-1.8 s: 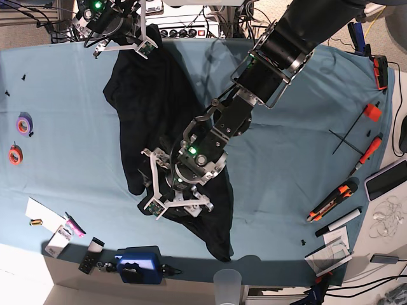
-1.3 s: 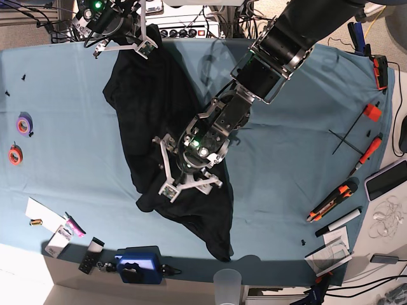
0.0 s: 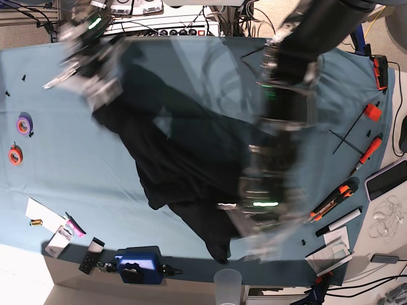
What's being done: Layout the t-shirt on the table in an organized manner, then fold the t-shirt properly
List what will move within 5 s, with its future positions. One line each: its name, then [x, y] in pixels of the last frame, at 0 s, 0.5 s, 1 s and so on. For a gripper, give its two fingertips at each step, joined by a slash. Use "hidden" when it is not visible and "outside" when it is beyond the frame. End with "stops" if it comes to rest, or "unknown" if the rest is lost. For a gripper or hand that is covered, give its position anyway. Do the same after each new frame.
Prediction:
black t-shirt: [183, 175] [187, 171] [197, 167] [196, 167] [188, 167] [181, 167] [178, 167] [178, 167] [181, 167] [171, 196] [158, 233]
black cable tie: [348, 144] [348, 144] [354, 141] [358, 139] [359, 138] [360, 138] [361, 138] [361, 138] [361, 138] hidden hidden
robot's left gripper: [263, 227]/[261, 227] [286, 174]/[285, 174] [298, 148]/[290, 149] [344, 137]/[329, 140] [307, 163]/[295, 157] [247, 150]/[237, 135] [230, 139]/[221, 122] [217, 136]/[209, 120] [228, 142]/[227, 141] [268, 197]/[267, 196] [280, 291]/[278, 290]
robot's right gripper: [75, 80]/[74, 80] [43, 120]/[41, 120] [39, 123]/[37, 124] [21, 136]/[20, 136] [32, 146]/[31, 146] [32, 148]/[30, 148] [33, 146]/[31, 146] [33, 145]/[31, 145] [33, 145]/[31, 145] [28, 188]/[26, 188] [12, 275]/[11, 274]

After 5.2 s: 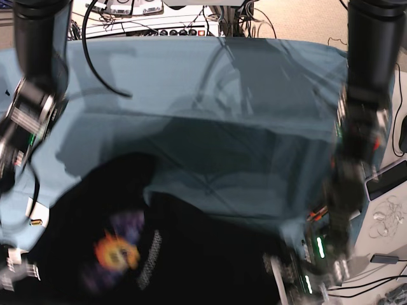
black t-shirt: [153, 248] [169, 286] [169, 276] [176, 237] [183, 199] [187, 172] [190, 155] [193, 137] [199, 131] [203, 137] [202, 146]
robot's left gripper: outside outside outside [291, 236]/[290, 236] [280, 156]/[278, 155] [280, 132]/[279, 131] [299, 106]/[297, 105] [313, 95]/[311, 94] [325, 89]/[324, 88] [335, 95]/[334, 94] [326, 104]/[325, 103]
robot's right gripper: [18, 297]/[16, 297] outside outside [74, 244]/[72, 244] [63, 162]/[61, 162] [63, 96]/[61, 96] [67, 60]/[66, 61] [83, 38]/[81, 38] [85, 32]/[84, 33] [83, 64]/[82, 65] [79, 76]/[78, 77]

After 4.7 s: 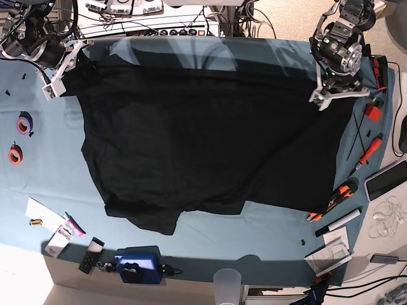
black t-shirt: [203, 141] [201, 149] [198, 158] [198, 154] [197, 157] [196, 161] [197, 162] stops
robot's left gripper: [335, 96]/[333, 95] [318, 112]/[316, 111] [315, 131]/[313, 130] [329, 129]/[314, 118] [311, 144]/[304, 138] [318, 152]/[316, 151] [316, 153]/[315, 152] [327, 163]/[316, 157] [334, 163]/[321, 157] [319, 114]/[306, 107] [314, 90]/[302, 84]
robot's right gripper: [82, 67]/[81, 68] [72, 89]/[70, 90] [65, 105]/[63, 105] [64, 103]/[63, 104] [64, 104]/[63, 104] [56, 128]/[55, 128] [60, 138]/[59, 139] [64, 134]/[54, 135] [48, 150]/[36, 153] [30, 100]/[19, 102] [61, 98]/[52, 98]

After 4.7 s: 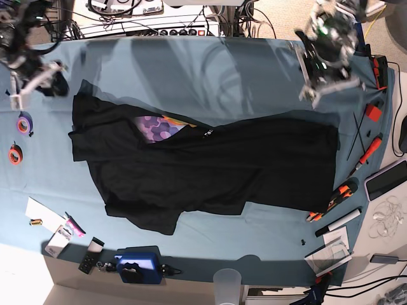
robot's left gripper: [318, 96]/[305, 90] [314, 92]/[301, 86] [314, 92]/[301, 86] [311, 101]/[298, 95] [332, 136]/[319, 135] [330, 133]/[320, 134] [339, 128]/[329, 130] [342, 128]/[322, 133] [337, 138]/[319, 143] [325, 137]/[314, 142] [317, 136]/[315, 137]
robot's right gripper: [53, 88]/[43, 89] [75, 108]/[67, 107] [70, 107]/[65, 106] [82, 108]/[76, 107] [92, 105]/[85, 104] [92, 105]/[85, 104] [93, 103]/[86, 103] [93, 103]/[86, 103] [93, 103]/[86, 103] [92, 104]/[86, 103] [83, 109]/[83, 109]

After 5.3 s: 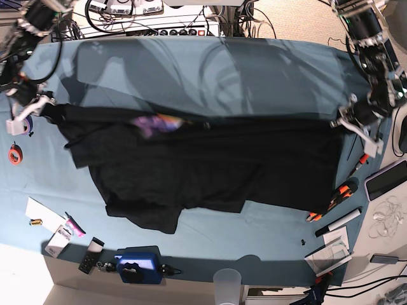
black t-shirt: [198, 162] [192, 158] [193, 147] [195, 134] [195, 126] [193, 122] [193, 118] stops
robot's left gripper: [326, 137]/[324, 138] [323, 138]/[321, 139] [316, 120]/[314, 120] [333, 104]/[331, 105] [337, 100]/[335, 100] [336, 95]/[334, 96] [341, 90]/[332, 92] [362, 104]/[352, 103] [350, 156]/[335, 154] [359, 165]/[344, 163] [359, 165]/[344, 164]
robot's right gripper: [54, 119]/[54, 119] [33, 121]/[32, 121] [42, 101]/[41, 101] [50, 76]/[49, 76] [41, 71]/[40, 71] [37, 68]/[36, 68] [35, 70]/[29, 68] [1, 105]/outside [22, 164]/[13, 163] [80, 181]/[72, 181] [94, 172]/[90, 173]

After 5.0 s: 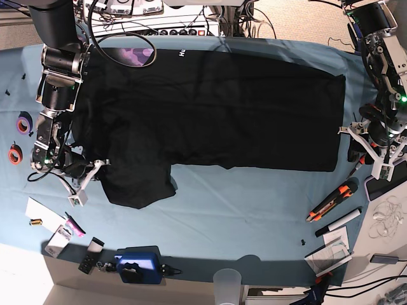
robot's left gripper: [359, 165]/[344, 164] [359, 165]/[344, 164] [359, 165]/[344, 163] [359, 166]/[344, 164] [359, 166]/[344, 164] [359, 168]/[345, 166] [359, 168]/[345, 166] [353, 175]/[340, 175] [333, 174]/[321, 174] [322, 170]/[311, 170] [318, 172]/[317, 173]
robot's right gripper: [94, 172]/[90, 173] [93, 174]/[92, 174] [103, 125]/[102, 125] [114, 112]/[104, 118] [85, 151]/[74, 155] [88, 149]/[80, 147] [109, 152]/[102, 150] [109, 151]/[101, 149] [109, 151]/[101, 149] [109, 150]/[101, 148] [98, 176]/[97, 176]

